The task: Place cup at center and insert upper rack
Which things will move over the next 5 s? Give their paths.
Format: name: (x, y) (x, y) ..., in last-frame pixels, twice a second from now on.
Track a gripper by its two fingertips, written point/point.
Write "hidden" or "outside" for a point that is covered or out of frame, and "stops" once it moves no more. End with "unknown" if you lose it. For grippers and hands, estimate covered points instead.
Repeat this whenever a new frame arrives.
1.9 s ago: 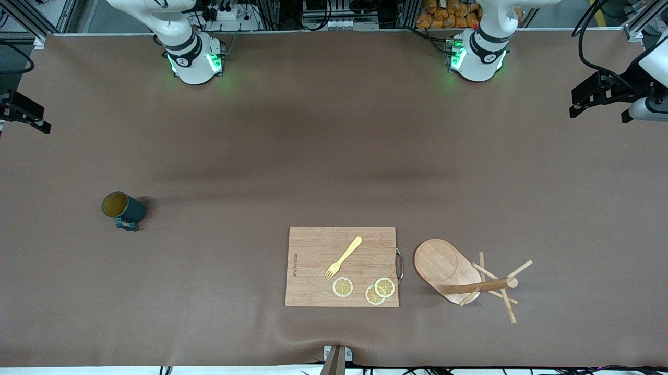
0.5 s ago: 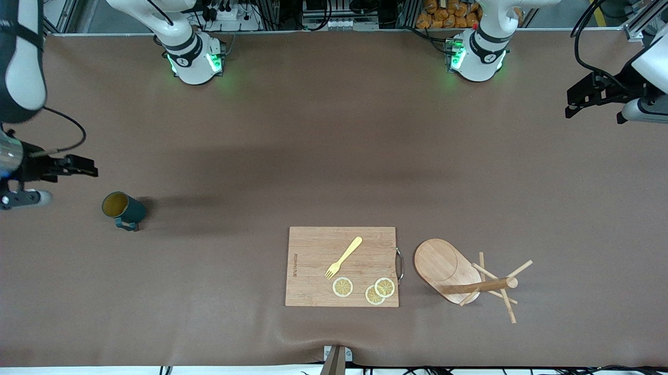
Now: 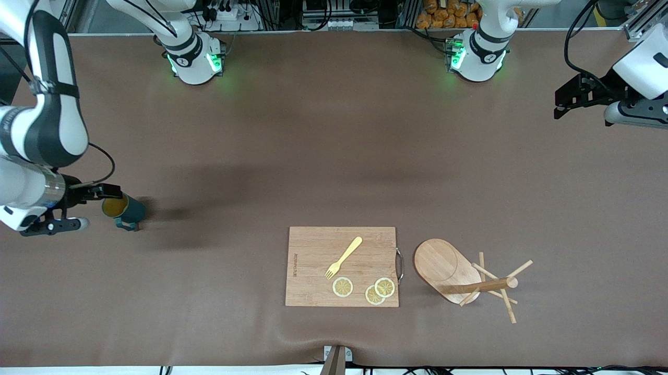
dark teal mug: (124, 209) (124, 209) (125, 210) (126, 210) (128, 210) (134, 209) (139, 208) (158, 202) (212, 182) (266, 163) (313, 146)
robot's left gripper: (557, 116)/(604, 122) (555, 118)/(601, 124) (554, 123)/(599, 129) (553, 123)/(599, 129) (555, 124)/(600, 129) (554, 124)/(600, 130) (555, 124)/(601, 130) (550, 131)/(595, 137) stops
robot's right gripper: (85, 200)/(119, 195) (102, 204)/(133, 200) (114, 202)/(139, 199) (124, 200)/(141, 199) (125, 201)/(137, 200) (130, 202)/(131, 202) (130, 204)/(131, 204) (162, 197)/(163, 197) (218, 185)/(219, 185) (274, 164)/(275, 164) (325, 141)/(325, 142)

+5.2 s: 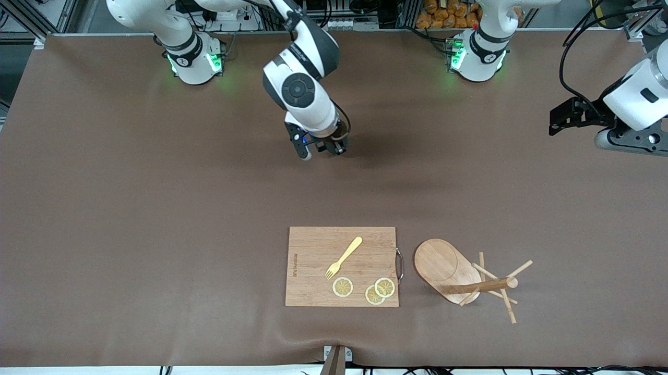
dark teal mug: (330, 140) (346, 144) (354, 144) stops
robot's left gripper: (552, 132)/(596, 138) (551, 136)/(596, 142) (544, 147)/(587, 152) (535, 148)/(578, 152) (519, 147)/(560, 150) (513, 147)/(553, 149) (495, 145)/(535, 147) (452, 143)/(491, 144) (402, 133)/(440, 131) (350, 108)/(385, 105) (315, 107)/(346, 103)
robot's right gripper: (339, 142)/(340, 143) (350, 151)/(350, 152) (359, 151)/(359, 152) (361, 151)/(361, 152) (360, 151)/(361, 155) (359, 141)/(363, 162) (348, 134)/(354, 163) (299, 142)/(311, 173) (238, 159)/(257, 187) (155, 175)/(182, 193) (105, 178)/(141, 184)

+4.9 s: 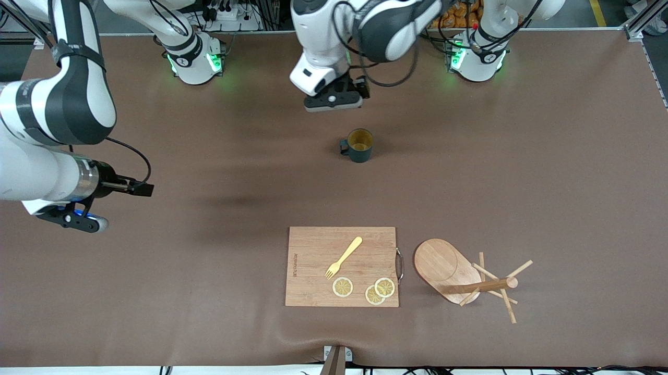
robot's left gripper: (324, 107)/(356, 104) (307, 109)/(336, 104) (306, 119)/(333, 112) (310, 131)/(335, 123) (312, 140)/(337, 132) (321, 142)/(345, 132) (321, 148)/(345, 140) (322, 156)/(346, 149) (320, 161)/(345, 154) (323, 167)/(347, 160) (328, 169)/(343, 164)
robot's right gripper: (115, 178)/(149, 188) (75, 169)/(114, 172) (52, 153)/(90, 154) (46, 145)/(85, 146) (47, 147)/(85, 147) (12, 146)/(55, 147) (4, 150)/(51, 151) (9, 149)/(58, 147) outside/(49, 144) outside/(42, 143) outside/(45, 142)

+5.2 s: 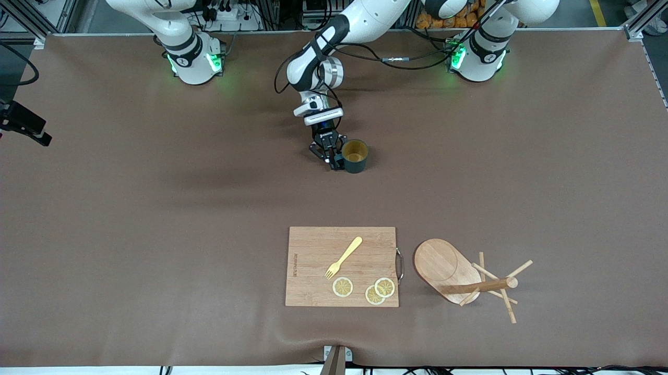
dark teal mug: (353, 156) (349, 159) (352, 173) (363, 190) (389, 218) (400, 240) (415, 250) (433, 255) (440, 257) (453, 260) (461, 262)
robot's left gripper: (333, 168)/(339, 167) (333, 170)/(334, 169) (334, 188)/(336, 187) (339, 201)/(341, 200) (360, 218)/(361, 217) (376, 256)/(377, 255) (418, 278)/(417, 276) (428, 283)/(428, 281) (435, 284)/(434, 282) (450, 289)/(449, 287) (461, 290)/(461, 288)

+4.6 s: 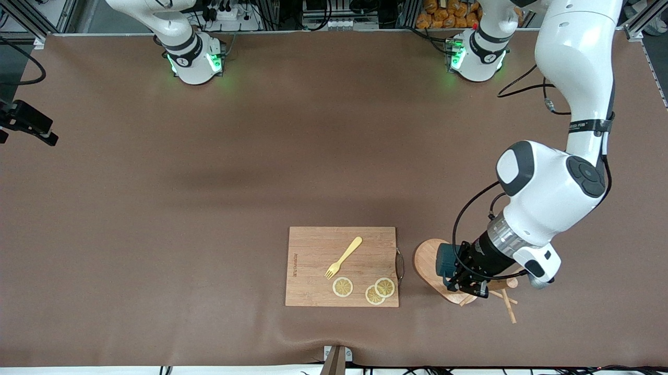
dark teal mug: (454, 260) (462, 262) (468, 264) stops
robot's left gripper: (451, 289)/(450, 287) (462, 290)/(462, 288) (467, 292)/(466, 290) (471, 293)/(470, 291) (473, 301)/(468, 282) (484, 303)/(475, 266) (494, 285)/(492, 248) (513, 229)/(532, 204) (524, 161)/(562, 154) (535, 124)/(578, 128) (534, 119)/(580, 123)

